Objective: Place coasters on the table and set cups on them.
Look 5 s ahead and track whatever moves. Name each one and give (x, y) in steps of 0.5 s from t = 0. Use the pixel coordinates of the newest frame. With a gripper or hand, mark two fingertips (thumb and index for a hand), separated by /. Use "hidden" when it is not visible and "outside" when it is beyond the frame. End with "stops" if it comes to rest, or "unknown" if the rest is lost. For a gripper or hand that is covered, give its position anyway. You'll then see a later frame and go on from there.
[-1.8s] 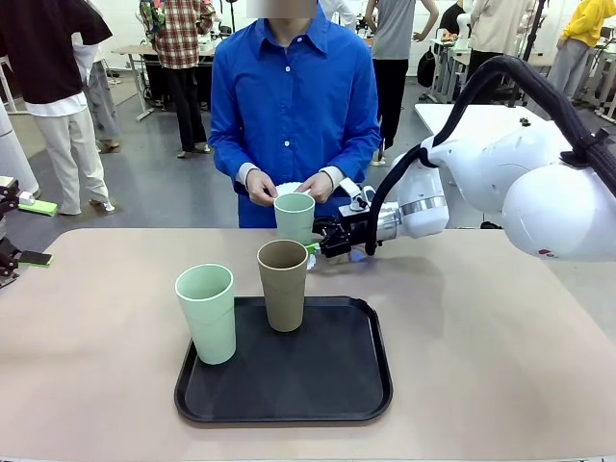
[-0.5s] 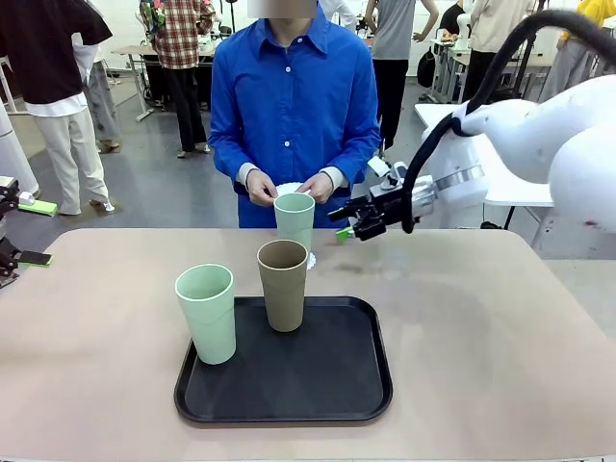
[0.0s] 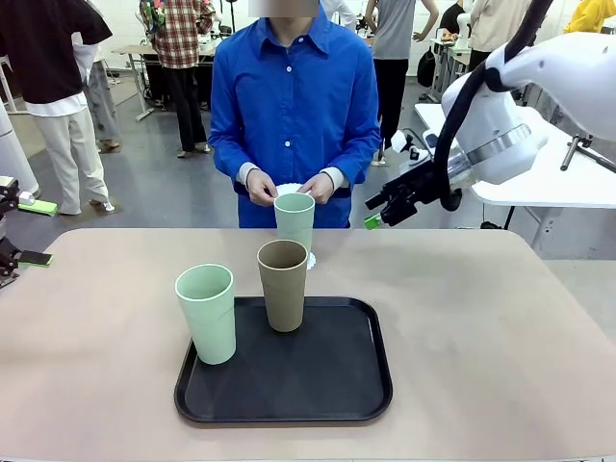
robot's right gripper: (368, 207)/(366, 225) (391, 202)/(374, 218) (378, 200)/(357, 216) (378, 196)/(356, 212) (378, 196)/(356, 212) (378, 196)/(356, 212) (401, 193)/(375, 208) (501, 202)/(464, 214) (547, 252)/(506, 259) (549, 262)/(508, 266) (555, 231)/(532, 208)

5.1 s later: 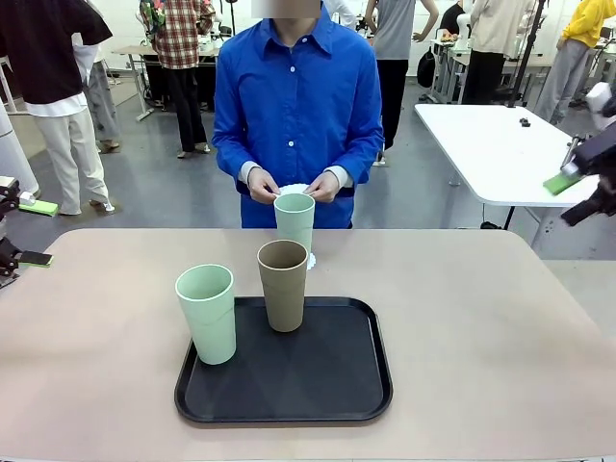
white scalloped coaster: (291, 192) (292, 192) (289, 193) (281, 190) (230, 199) (138, 253) (118, 270) (115, 275) stops
white scalloped coaster: (296, 191) (296, 191) (295, 192) (294, 191) (295, 186) (299, 186) (300, 187) (293, 190) (276, 193) stops
hand on the left: (279, 193)/(278, 197) (280, 193)/(278, 198) (276, 193)/(275, 198) (266, 189)/(270, 196) (217, 196)/(219, 202) (136, 242)/(118, 243) (116, 260)/(100, 257) (206, 203)/(203, 214) (254, 191)/(253, 199) (259, 192)/(258, 199) (262, 193)/(261, 199)
hand on the right: (305, 191)/(308, 195) (306, 192)/(309, 196) (306, 192)/(309, 196) (305, 189)/(308, 195) (307, 185)/(301, 191) (311, 186)/(304, 192) (312, 187)/(306, 193) (303, 189)/(305, 194) (284, 191)/(290, 196) stops
robot's right gripper: (569, 219)/(552, 188) (597, 221)/(603, 174) outside outside stops

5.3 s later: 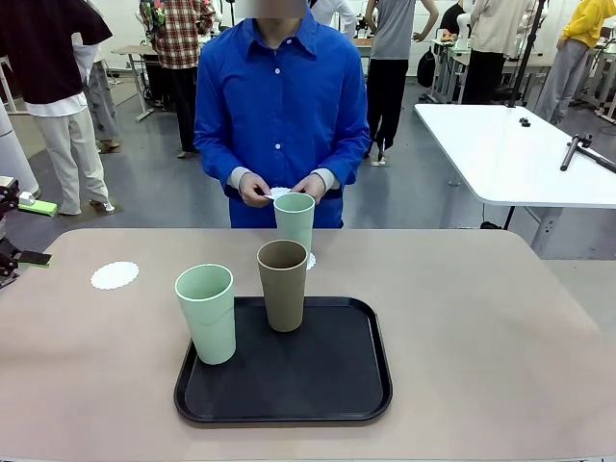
white scalloped coaster: (281, 193) (288, 195) stops
hand on the left: (269, 193)/(268, 199) (276, 194)/(274, 200) stops
hand on the right: (292, 191)/(297, 196) (300, 191)/(305, 197) stops
robot's left gripper: (55, 214)/(52, 260) (55, 214)/(52, 260) (43, 215)/(37, 237) (52, 218)/(45, 207) (100, 248)/(91, 222) (117, 269)/(109, 242) (118, 267)/(112, 240) (121, 258)/(136, 229) (102, 287)/(138, 257) (121, 299)/(150, 271) (135, 317)/(160, 286)

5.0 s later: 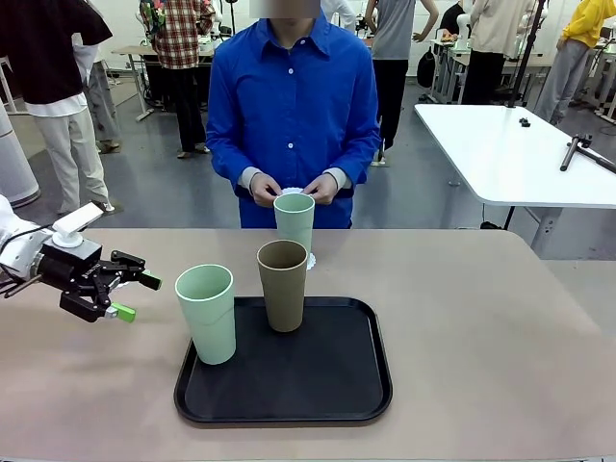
light green cup: (208, 314) (208, 314) (208, 314) (208, 314) (208, 314) (208, 314) (208, 314) (208, 314) (208, 313) (198, 267) (184, 199)
robot's left gripper: (135, 317)/(160, 286) (132, 314)/(158, 284) (155, 315)/(175, 284) (170, 326)/(191, 295) (174, 334)/(197, 302) (184, 339)/(208, 307) (192, 343)/(216, 310) (203, 349)/(228, 316) (225, 338)/(230, 332) (210, 333)/(232, 304) (196, 234)/(216, 205)

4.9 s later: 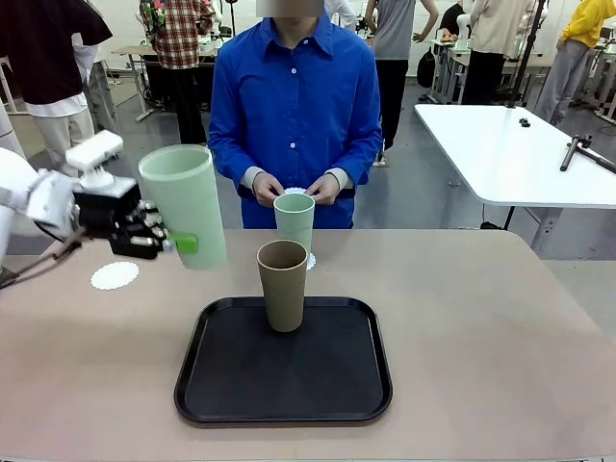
light green cup: (186, 206) (175, 179) (141, 169) (72, 147) (60, 147) (61, 150) (70, 197) (85, 221) (94, 232) (98, 240) (100, 244)
robot's left gripper: (200, 251)/(219, 222) (194, 224)/(213, 196) (156, 200)/(168, 178) (90, 170)/(93, 157) (81, 169)/(84, 156) (81, 173)/(85, 161) (86, 217)/(92, 202) (104, 243)/(108, 227) (110, 252)/(115, 235) (113, 260)/(118, 243) (113, 266)/(119, 246)

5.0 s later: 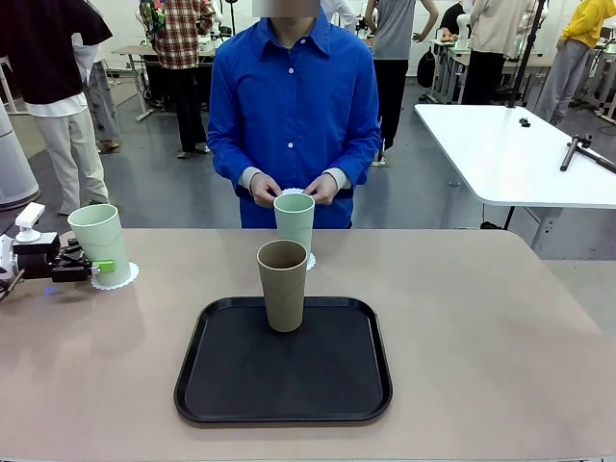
robot's left gripper: (113, 266)/(119, 246) (113, 267)/(119, 247) (112, 268)/(119, 248) (105, 267)/(114, 248) (91, 269)/(102, 251) (50, 247)/(57, 228) (40, 216)/(34, 196) (18, 218)/(3, 193) (12, 231)/(2, 207) (13, 228)/(2, 204) (4, 238)/outside

